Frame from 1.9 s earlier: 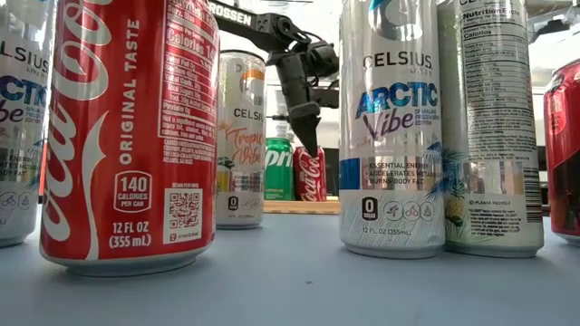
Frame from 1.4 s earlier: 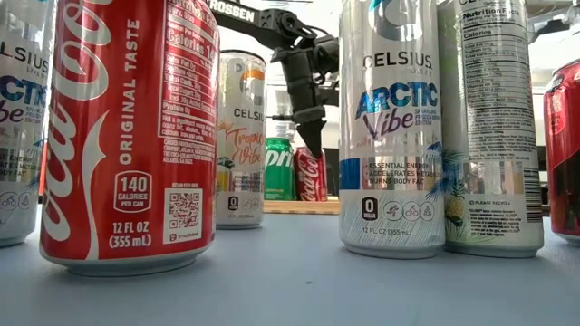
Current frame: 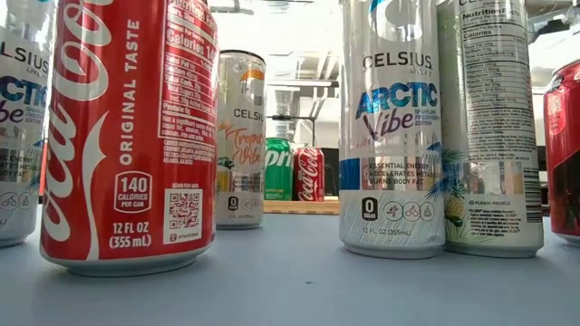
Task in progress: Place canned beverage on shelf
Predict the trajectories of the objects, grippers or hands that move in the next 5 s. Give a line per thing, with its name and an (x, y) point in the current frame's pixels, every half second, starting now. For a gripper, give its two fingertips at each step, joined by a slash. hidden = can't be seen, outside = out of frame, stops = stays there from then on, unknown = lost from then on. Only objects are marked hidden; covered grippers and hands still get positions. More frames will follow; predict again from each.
robot's right gripper: (341, 7)/(341, 19) (316, 108)/(316, 108) (304, 152)/(304, 152) (305, 156)/(305, 156) (307, 155)/(307, 155) (308, 174)/(308, 174) (320, 120)/(320, 120) (382, 14)/(382, 14) (403, 2)/(403, 2) outside outside

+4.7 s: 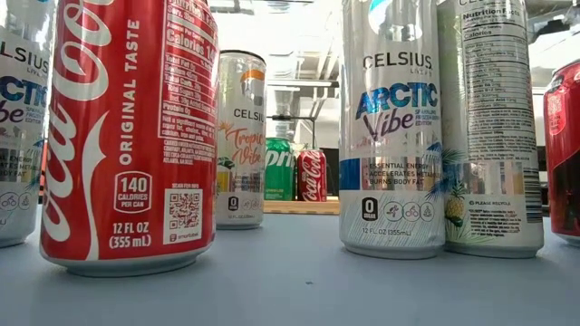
red Coca-Cola can: (131, 127) (131, 127) (131, 127) (131, 127) (131, 127) (131, 127) (131, 127) (129, 126) (127, 126) (220, 45) (305, 12)
robot's left gripper: outside outside outside outside outside outside (214, 11)/outside (216, 62)/outside (208, 59)/outside outside outside

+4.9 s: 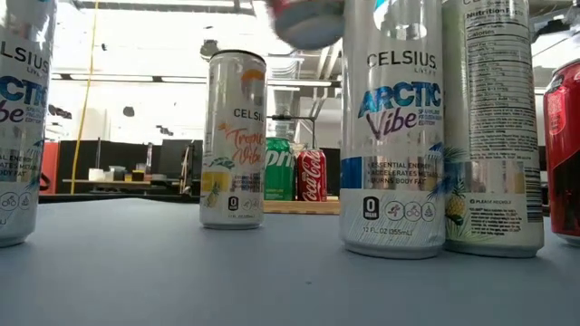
red Coca-Cola can: (305, 2) (303, 51) (300, 100) (305, 128) (311, 150) (316, 169) (316, 173) stops
robot's left gripper: outside (323, 11)/outside (303, 78)/(308, 69) (318, 106)/(322, 101) (323, 121)/(326, 116) (318, 145)/(319, 143) (318, 148)/(319, 147) (317, 146)/(319, 147) (312, 125)/(314, 127) (301, 31)/(305, 30) outside
robot's right gripper: outside (455, 6)/(455, 6) (438, 19)/(438, 19) (439, 29)/(439, 29) (440, 30)/(440, 30) (440, 30)/(440, 30) (440, 30)/(440, 30) (440, 30)/(440, 30) (441, 30)/(441, 30) (465, 6)/(463, 9) outside

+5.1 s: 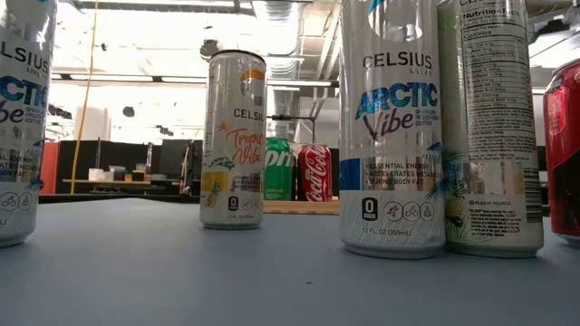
red Coca-Cola can: (578, 152) (578, 152) (578, 152) (578, 152) (577, 152) (576, 150) (575, 149) (576, 147) (578, 144) (562, 154) (524, 184)
Celsius Arctic Vibe can: (391, 122) (391, 122) (391, 122) (391, 122) (391, 122) (391, 122) (391, 122) (391, 122) (391, 122) (362, 123) (291, 124)
Celsius Tropical Vibe can: (488, 122) (488, 122) (488, 122) (488, 122) (488, 122) (488, 122) (488, 122) (488, 122) (488, 122) (468, 139) (420, 181)
Celsius Tropical Vibe can: (234, 139) (234, 139) (234, 139) (234, 139) (234, 139) (234, 139) (234, 139) (234, 139) (234, 139) (229, 139) (217, 139)
robot's right gripper: outside outside outside/(537, 22) outside/(554, 61) outside/(577, 75) outside/(537, 74) outside/(532, 83) outside/(552, 80) outside/(562, 80) outside/(517, 107) (523, 125)/(467, 138)

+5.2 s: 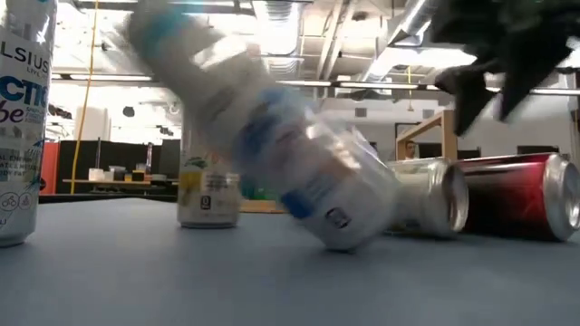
red Coca-Cola can: (509, 197) (528, 197) (536, 197) (514, 191) (476, 179) (439, 165) (426, 164) (418, 164) (425, 166) (433, 167) (438, 168)
Celsius Arctic Vibe can: (263, 124) (156, 194) stops
Celsius Tropical Vibe can: (401, 197) (424, 198) (432, 198) (431, 198) (427, 198) (405, 199) (398, 199) stops
robot's left gripper: outside outside outside outside outside outside outside outside outside outside (444, 19)/outside
robot's right gripper: (501, 118)/(462, 132) (470, 137)/(467, 145) (502, 194)/(513, 195) (499, 204)/(507, 204) (427, 142)/(443, 153) (426, 136)/(445, 148) (404, 148)/(429, 155) (410, 147)/(433, 159) (466, 163)/(479, 176) (578, 136)/(571, 167) outside

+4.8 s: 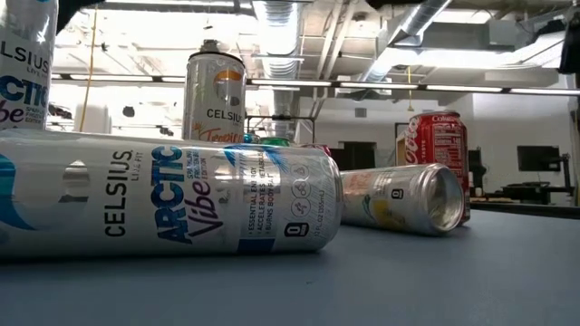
red Coca-Cola can: (438, 168) (438, 168) (438, 168) (438, 168) (437, 168) (418, 166) (384, 163) (360, 163) (337, 163) (322, 164) (321, 167)
robot's left gripper: outside (473, 29)/(460, 11) (479, 68)/(466, 49) (457, 126)/(440, 120) (457, 131)/(445, 127) (420, 143)/(435, 134) (367, 127)/(397, 122) (329, 123)/(360, 123) (319, 121)/(352, 121) (315, 134)/(346, 137) (314, 135)/(344, 138)

